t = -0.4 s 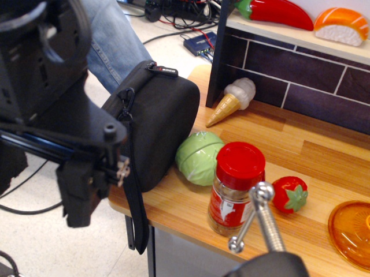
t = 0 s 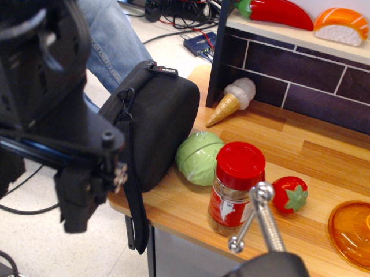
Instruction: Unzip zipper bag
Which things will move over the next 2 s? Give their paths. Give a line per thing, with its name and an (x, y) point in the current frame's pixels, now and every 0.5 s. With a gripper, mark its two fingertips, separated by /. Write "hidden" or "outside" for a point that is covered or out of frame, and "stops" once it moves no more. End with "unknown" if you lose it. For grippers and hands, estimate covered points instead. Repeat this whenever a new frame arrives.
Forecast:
black robot gripper: (0, 198)/(75, 231) (12, 172)/(70, 197) (41, 164)/(89, 187) (58, 165)/(95, 184) (66, 172)/(92, 184)

